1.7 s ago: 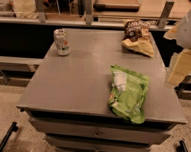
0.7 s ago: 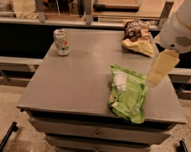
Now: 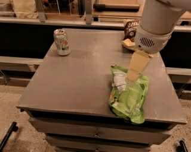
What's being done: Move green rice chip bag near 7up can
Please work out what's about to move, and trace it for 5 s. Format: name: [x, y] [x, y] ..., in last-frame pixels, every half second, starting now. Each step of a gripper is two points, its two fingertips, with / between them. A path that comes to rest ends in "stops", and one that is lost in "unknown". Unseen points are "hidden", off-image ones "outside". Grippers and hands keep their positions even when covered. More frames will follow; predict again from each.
green rice chip bag: [129, 94] [129, 94] [129, 94] [129, 94] [129, 94] [129, 94] [127, 94] [124, 92] [123, 89] [122, 80] [117, 64]
robot gripper with tan fingers: [129, 82]/[141, 45] [123, 83]/[148, 56] [116, 83]/[154, 66] [112, 85]/[157, 74] [113, 90]/[154, 79] [116, 95]/[146, 84] [120, 93]/[135, 86] [121, 90]/[127, 85] [119, 88]/[126, 83] [118, 78]/[125, 74] [115, 62]/[121, 58]

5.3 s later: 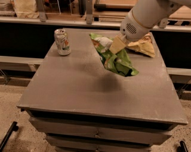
green rice chip bag: [113, 55] [102, 51] [96, 50] [93, 52] [91, 54] [88, 54] [85, 54] [84, 57] [85, 61] [85, 63] [85, 63]
robot gripper with tan fingers: [112, 53]/[118, 50] [100, 49]/[105, 45] [94, 50]/[98, 46] [91, 52]/[93, 48] [89, 54]/[91, 49] [86, 54]/[88, 49] [83, 54]/[84, 49] [81, 55]/[83, 48] [80, 61]/[83, 43] [81, 65]/[87, 38] [93, 58]/[101, 28]

